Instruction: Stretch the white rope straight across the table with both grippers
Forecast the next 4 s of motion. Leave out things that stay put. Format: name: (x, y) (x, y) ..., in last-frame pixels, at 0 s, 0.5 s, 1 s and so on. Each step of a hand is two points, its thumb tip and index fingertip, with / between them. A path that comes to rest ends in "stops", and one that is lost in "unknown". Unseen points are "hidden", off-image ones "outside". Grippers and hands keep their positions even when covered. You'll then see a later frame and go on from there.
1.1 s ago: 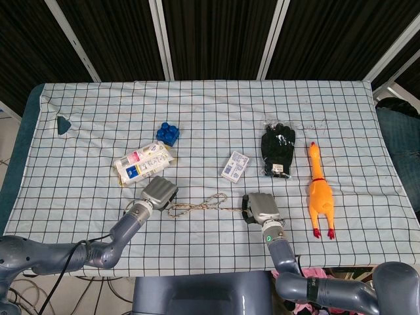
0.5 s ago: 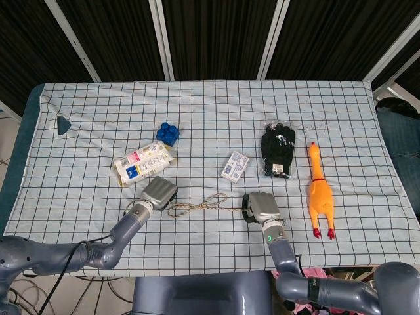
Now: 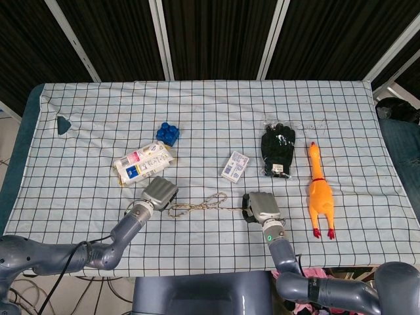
white braided rope: (200, 205) (201, 202) (210, 191) (223, 181) (227, 191) (230, 192) (235, 197) stops
left robot hand: (168, 203)/(171, 200) (167, 200)/(170, 197) (150, 189)/(152, 185) (124, 177)/(125, 174) (106, 186)/(108, 182) (108, 196)/(112, 186) (106, 195)/(115, 163) (80, 199)/(83, 160) (49, 224)/(45, 180)
right robot hand: (244, 211)/(244, 207) (247, 208)/(247, 204) (280, 197)/(281, 193) (327, 185)/(327, 181) (346, 186)/(347, 182) (348, 191)/(351, 180) (348, 192)/(360, 153) (351, 194)/(365, 147) (348, 217)/(358, 169)

